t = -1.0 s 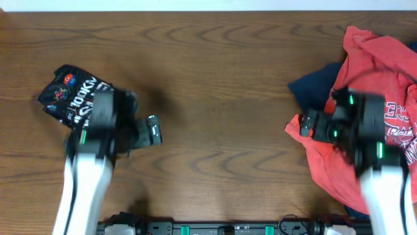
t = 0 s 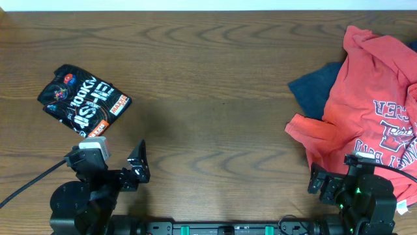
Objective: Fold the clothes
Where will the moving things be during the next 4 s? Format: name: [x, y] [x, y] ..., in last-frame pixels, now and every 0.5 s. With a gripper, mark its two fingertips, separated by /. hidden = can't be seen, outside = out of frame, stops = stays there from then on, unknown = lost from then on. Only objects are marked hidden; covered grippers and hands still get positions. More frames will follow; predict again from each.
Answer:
robot's left gripper: [106, 143]/[144, 142] [106, 143]/[144, 142] [106, 143]/[144, 142] [106, 143]/[144, 142] [106, 143]/[144, 142] [105, 154]/[140, 150] [109, 131]/[144, 131] stops
robot's right gripper: [314, 164]/[351, 170] [315, 145]/[352, 148] [305, 129]/[340, 128] stops

